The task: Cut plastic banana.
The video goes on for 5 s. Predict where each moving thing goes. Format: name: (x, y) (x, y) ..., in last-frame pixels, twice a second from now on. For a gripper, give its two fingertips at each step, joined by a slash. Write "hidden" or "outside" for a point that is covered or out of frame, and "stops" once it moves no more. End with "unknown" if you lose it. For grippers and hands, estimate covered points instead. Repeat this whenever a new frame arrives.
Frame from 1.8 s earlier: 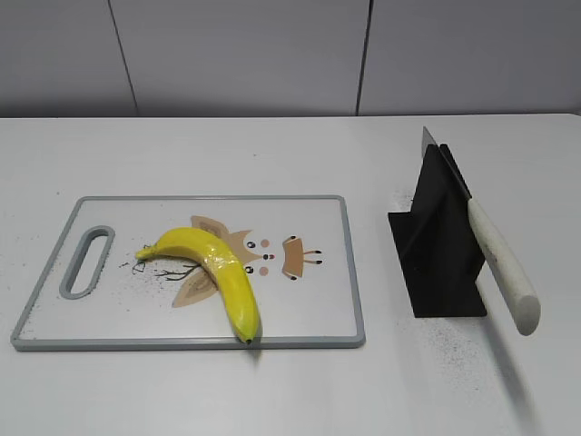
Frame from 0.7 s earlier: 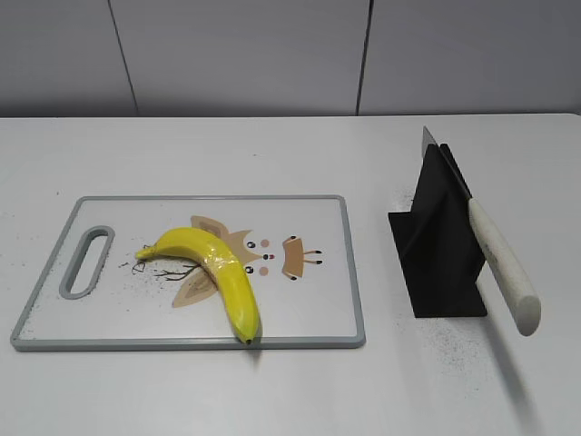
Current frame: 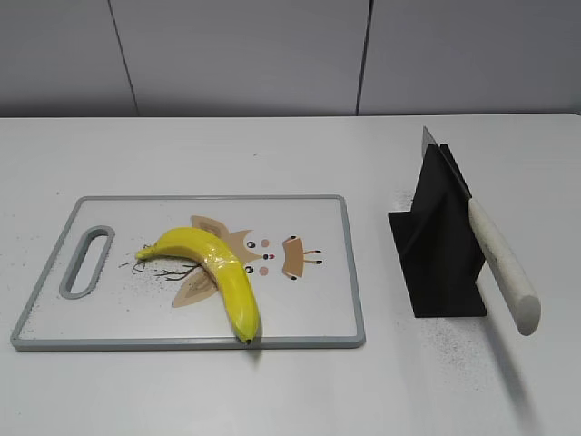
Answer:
white-handled knife: (472, 218) (472, 218) (472, 218) (472, 218) (474, 217) (500, 156) (487, 96) (439, 87) (368, 113) (291, 147) (247, 159)
robot's left gripper: outside outside outside outside outside outside outside outside outside (94, 99)/(102, 161) (153, 158)/(144, 209)
robot's right gripper: outside outside (508, 236)/(579, 230) (473, 290)/(527, 286) (491, 288)/(510, 288) (520, 217)/(541, 217) (547, 126)/(568, 123) (510, 150)/(522, 139) (448, 138)/(453, 127) (374, 180)/(375, 170) (334, 170)/(333, 159)

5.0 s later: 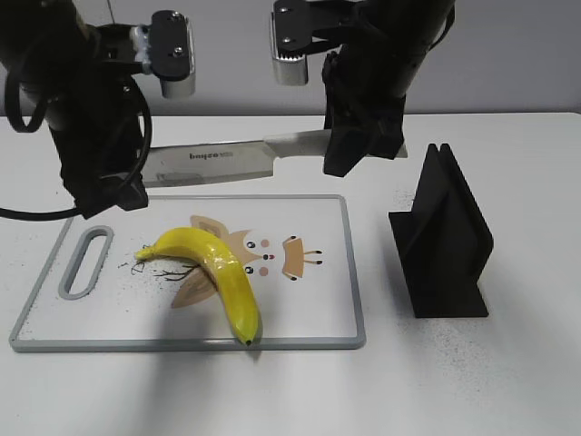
white-handled knife: (245, 158) (236, 152) (241, 180) (239, 171) (238, 161) (236, 152) (228, 153) (222, 140) (300, 135) (375, 141) (439, 162)
robot's left gripper: (154, 160)/(146, 209) (148, 166)/(148, 167) (162, 204)/(162, 204) (173, 296)/(173, 297) (150, 201)/(150, 202) (152, 183)/(152, 188) (167, 155)/(169, 209) (162, 83)/(171, 137) (19, 72)/(66, 106) outside outside
robot's right gripper: (334, 171)/(332, 159) (323, 159)/(321, 147) (320, 175)/(318, 164) (328, 267)/(325, 256) (323, 197)/(321, 185) (322, 170)/(320, 157) (321, 169)/(319, 157) (316, 160)/(315, 148) (344, 152)/(353, 143) (397, 142)/(413, 137) (474, 183)/(494, 182)

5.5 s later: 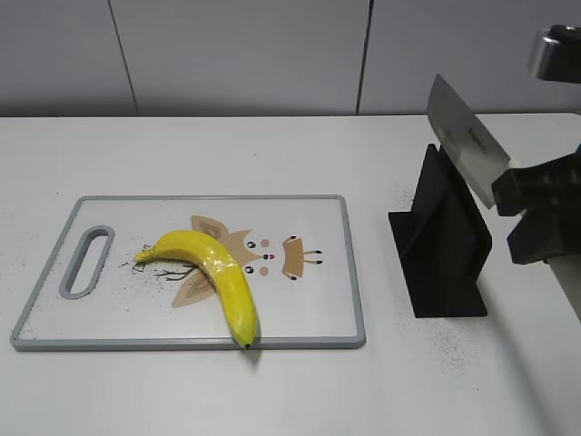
white-handled knife: (505, 185) (523, 190) (514, 188) (498, 193) (481, 205) (471, 213) stops
robot's right gripper: (530, 251)/(553, 252) (554, 279)/(576, 281) (532, 255)/(554, 255) (511, 252)/(531, 251) (488, 271)/(506, 270) (446, 262)/(511, 260) (465, 100)/(542, 93) outside outside outside outside

